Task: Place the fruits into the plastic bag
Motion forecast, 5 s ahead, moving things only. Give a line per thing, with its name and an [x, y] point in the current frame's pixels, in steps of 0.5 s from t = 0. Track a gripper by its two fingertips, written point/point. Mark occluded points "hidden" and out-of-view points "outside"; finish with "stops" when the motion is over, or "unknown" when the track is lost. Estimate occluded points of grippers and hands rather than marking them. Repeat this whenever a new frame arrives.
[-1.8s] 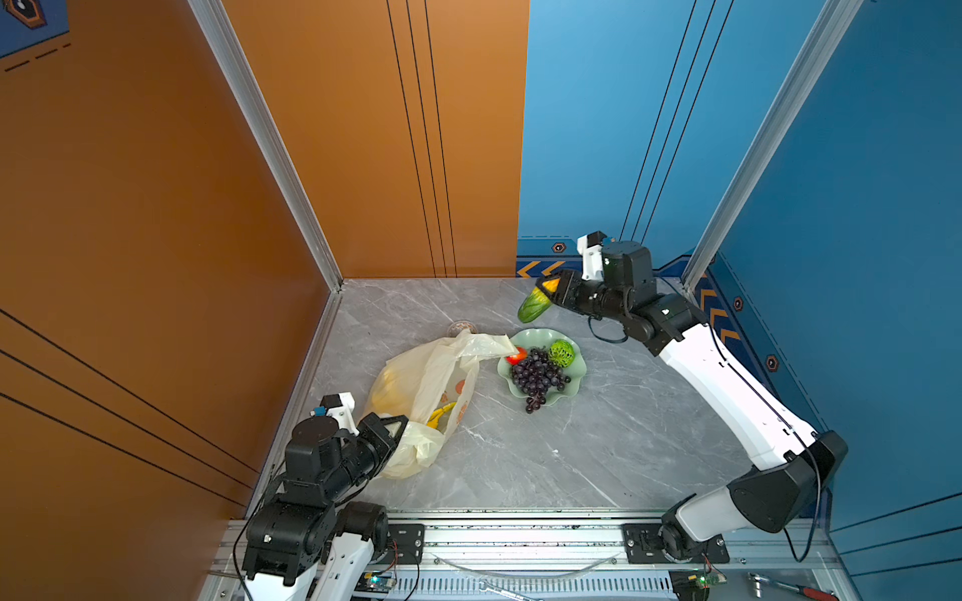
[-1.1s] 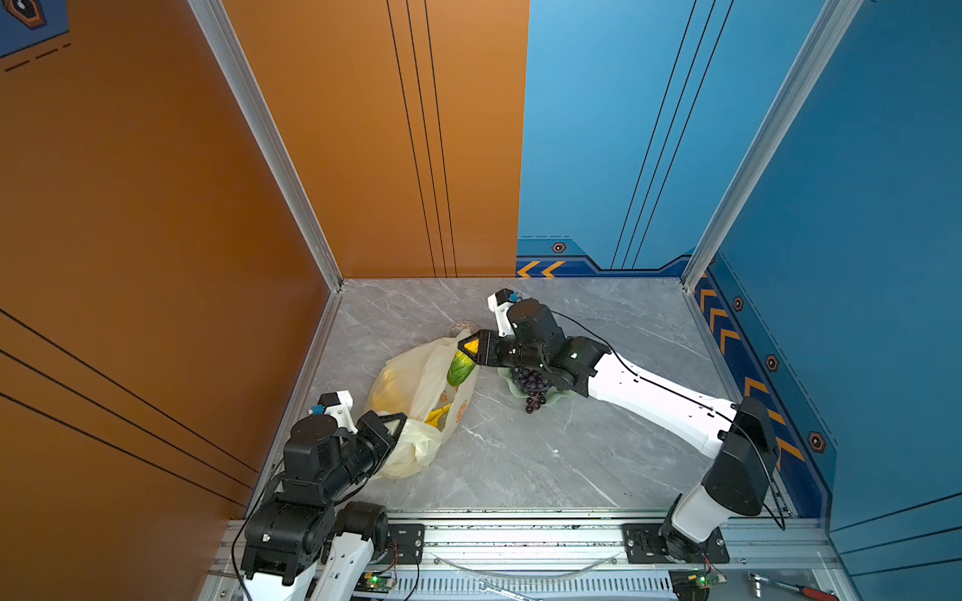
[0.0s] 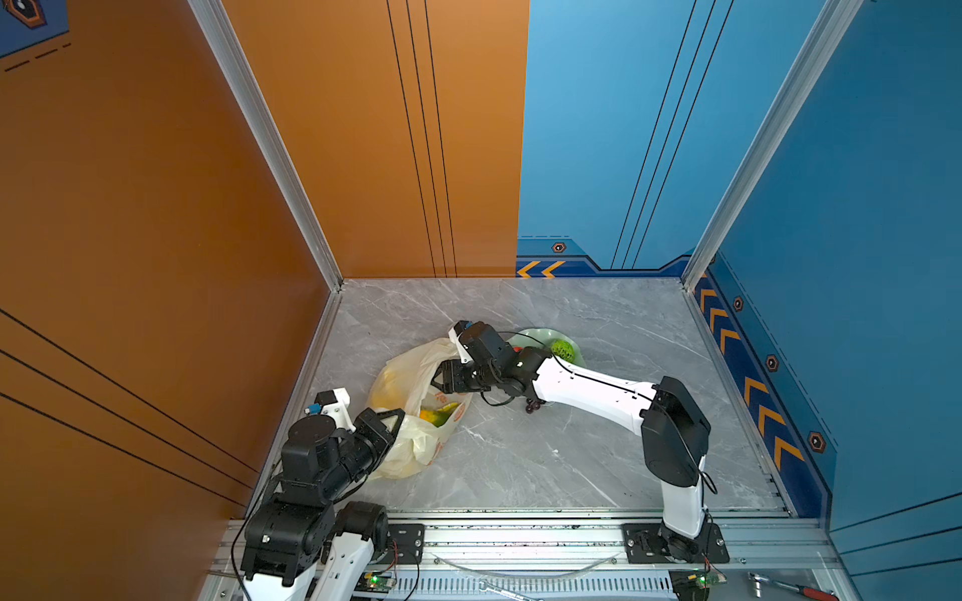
robot's right gripper: [432, 381]/[451, 380] [429, 377]/[451, 376] [404, 376]/[425, 375] [392, 361]/[412, 364] [397, 363]/[421, 366] [432, 354]/[463, 352] [548, 337]/[586, 343] [549, 362]/[584, 372] [544, 348]/[578, 360] stops

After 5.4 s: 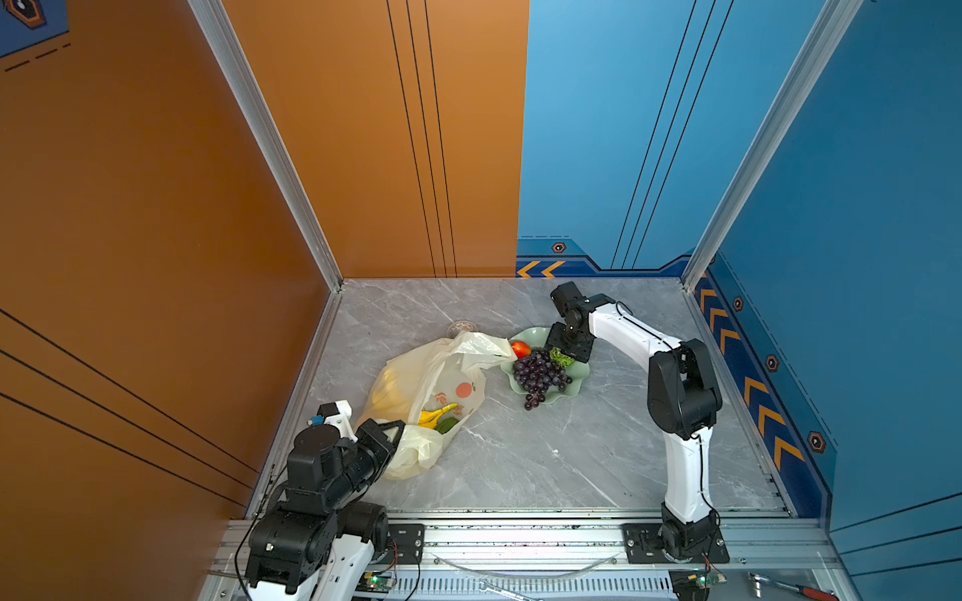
bumpy green custard apple: [562, 355] [566, 350] [580, 325] [582, 303] [543, 309] [505, 339] [477, 379] [457, 384] [449, 384] stops
robot's right gripper: [551, 349]/[575, 358] [557, 340]/[578, 349] [571, 313]/[590, 327] [575, 291]/[586, 308] [540, 293]/[547, 308] [495, 334]/[507, 340] [464, 380]/[480, 377] [446, 389]/[464, 386] [439, 381]/[459, 379] [433, 393]/[459, 390] [428, 389]/[456, 387]

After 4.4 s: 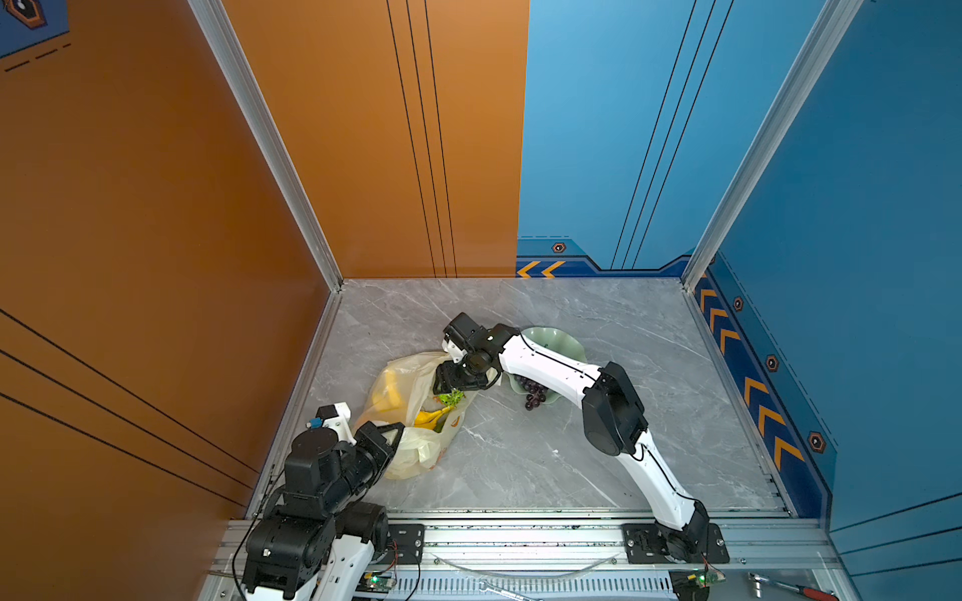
robot's right gripper: [436, 391]/[459, 389] [429, 392]/[457, 390] [436, 358]/[465, 356] [498, 340]/[532, 327] [517, 349]/[547, 335] [506, 346]/[534, 335] [507, 346]/[531, 338] [515, 343]/[536, 338] [515, 344]/[532, 340] [518, 332]/[532, 328] [525, 321]/[548, 319]

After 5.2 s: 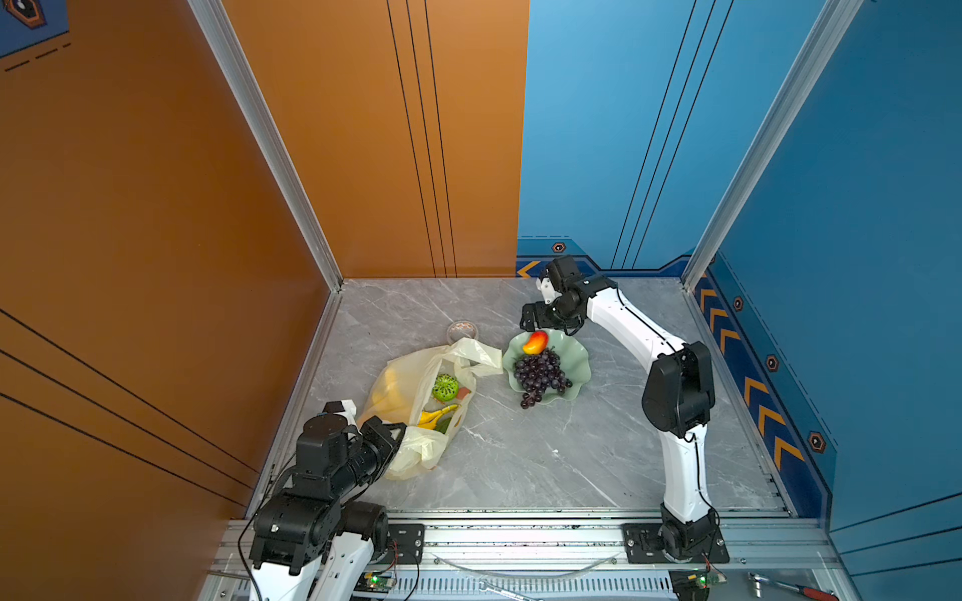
red-yellow mango: [535, 344] [535, 344] [532, 343] [529, 343] [534, 332] [537, 311] [492, 343] [450, 387] [430, 407] [424, 421] [422, 422]
robot's right gripper: [523, 326]/[555, 324] [530, 336]/[560, 341] [527, 331]/[551, 339] [524, 334]/[538, 340] [528, 329]/[541, 335] [540, 294]/[552, 301] [481, 327]/[496, 328] [444, 372]/[460, 371] [422, 395]/[437, 397] [402, 402]/[427, 405] [407, 404]/[441, 399]

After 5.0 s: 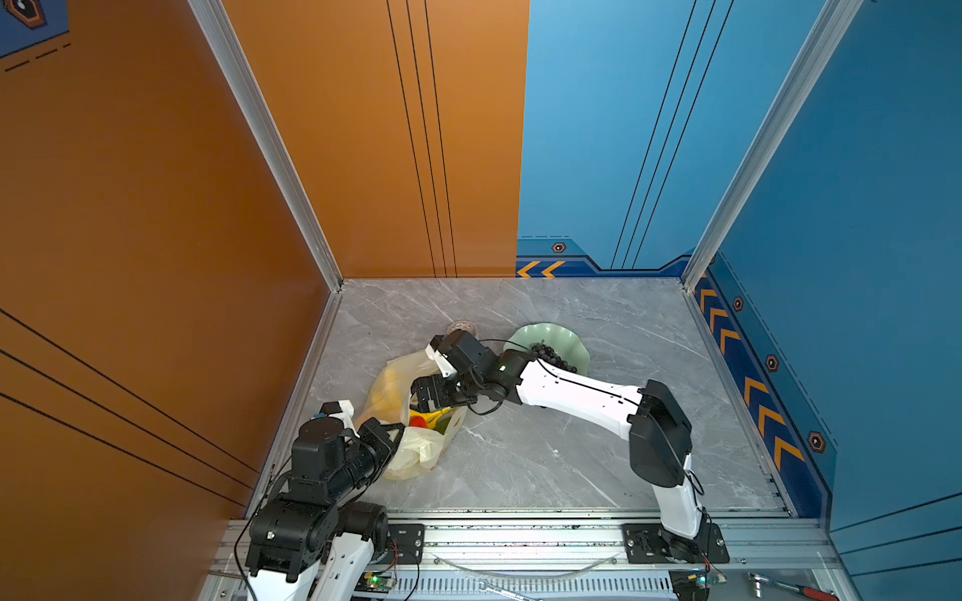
robot's right gripper: [407, 404]/[441, 399] [434, 397]/[471, 383] [541, 351]/[581, 352] [550, 372]/[589, 375] [529, 380]/[565, 381] [525, 382]/[560, 383] [529, 379]/[559, 381] [525, 380]/[555, 384] [531, 376]/[551, 381] [535, 368]/[553, 374] [530, 375]/[550, 381]

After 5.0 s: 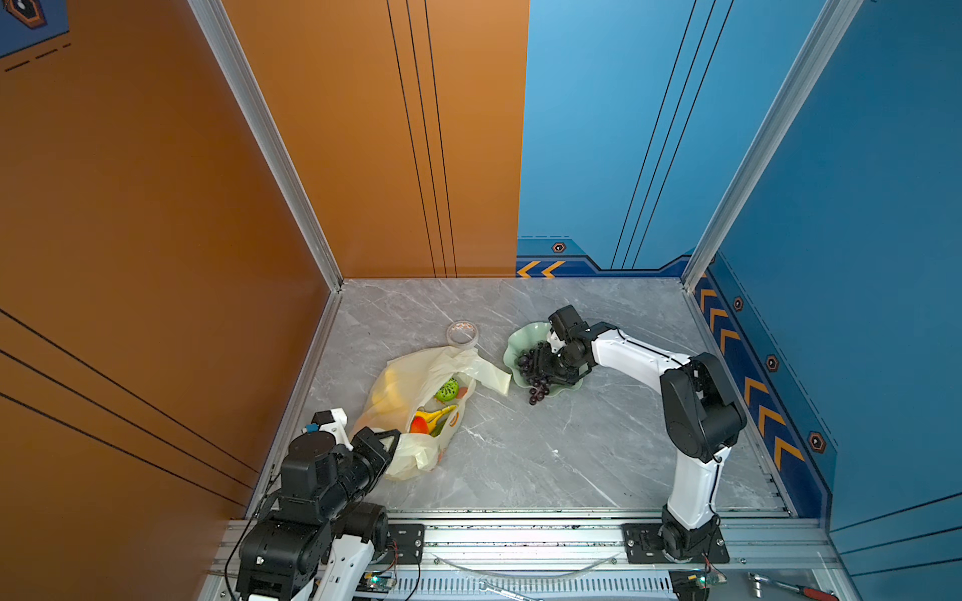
bunch of purple grapes: [541, 370] [543, 365] [543, 360] [544, 354] [546, 352] [547, 352] [547, 352] [549, 352] [553, 349] [561, 339] [562, 328]
pale green wavy plate: [546, 358] [548, 354] [550, 350] [552, 347] [554, 344] [555, 343] [555, 343] [555, 343] [557, 341] [564, 336] [565, 335]
robot's right gripper: [530, 375]/[550, 381] [531, 374]/[544, 378] [532, 359]/[540, 367] [538, 346]/[543, 354] [553, 329]/[557, 338] [532, 344]/[555, 354] [529, 357]/[553, 363] [534, 356]/[546, 359] [540, 351]/[550, 354] [548, 337]/[557, 341] [549, 324]/[558, 329]

